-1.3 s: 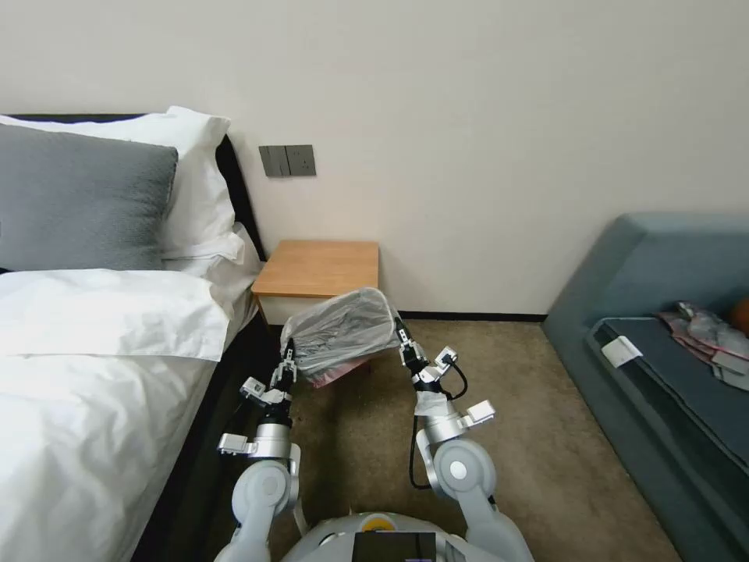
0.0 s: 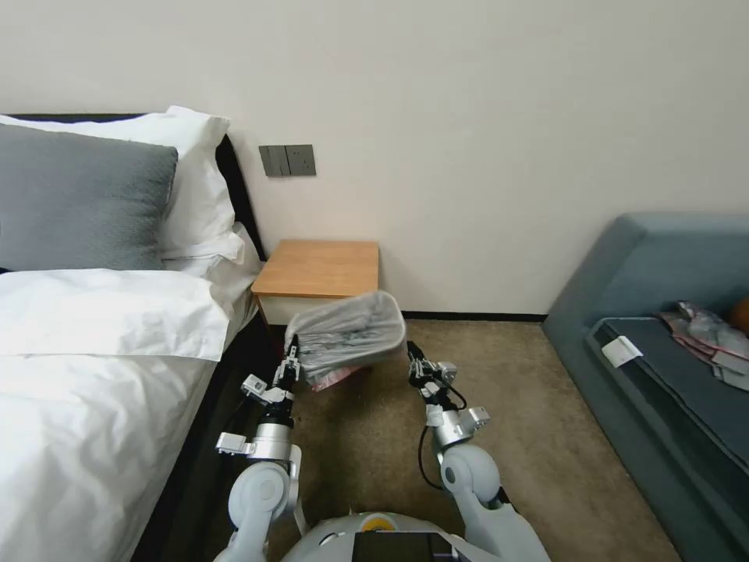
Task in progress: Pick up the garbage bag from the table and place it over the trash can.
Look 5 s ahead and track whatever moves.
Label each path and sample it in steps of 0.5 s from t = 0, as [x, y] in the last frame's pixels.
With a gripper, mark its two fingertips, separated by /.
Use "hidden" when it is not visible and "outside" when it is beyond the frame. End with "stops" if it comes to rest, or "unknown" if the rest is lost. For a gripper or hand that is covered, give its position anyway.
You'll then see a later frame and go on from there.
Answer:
translucent gray garbage bag: [345, 336] [342, 350] [348, 364] [350, 367] [355, 373] [358, 376] [362, 385] [368, 399] [368, 404] [370, 410] [371, 413]
pale green trash can: [348, 342] [344, 354] [349, 368] [351, 371] [355, 378] [358, 381] [362, 391] [368, 408] [369, 414] stops
robot's left gripper: [295, 339]/[296, 337] [294, 348]/[297, 347] [303, 350]/[307, 350] [309, 352]/[313, 352] [315, 354]/[319, 354] [327, 357]/[331, 357] [313, 366]/[317, 365] [326, 387]/[329, 386] [324, 393]/[327, 392] [324, 395]/[331, 392] [313, 392]/[337, 385]
robot's right gripper: [411, 343]/[409, 343] [457, 338]/[433, 341] [411, 318]/[392, 335] [364, 356]/[364, 356] [347, 376]/[347, 376] [345, 375]/[345, 375] [363, 346]/[363, 346] [431, 292]/[414, 299] [431, 305]/[398, 317] [421, 309]/[388, 323] [422, 307]/[389, 321]

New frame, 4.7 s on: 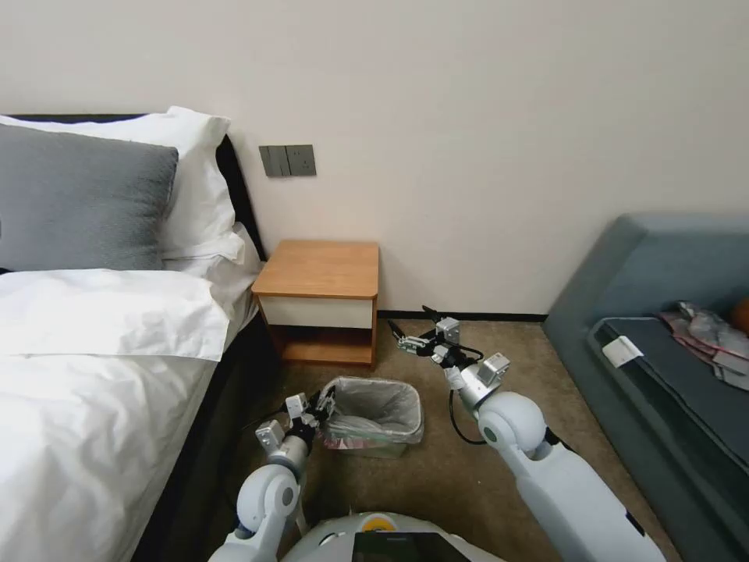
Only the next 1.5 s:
robot's left gripper: [321, 392]/[334, 387] [304, 385]/[335, 379] [288, 365]/[323, 367] [288, 366]/[322, 367]
robot's right gripper: [422, 307]/[389, 321] [427, 309]/[393, 321] [463, 353]/[424, 355] [463, 353]/[424, 355]

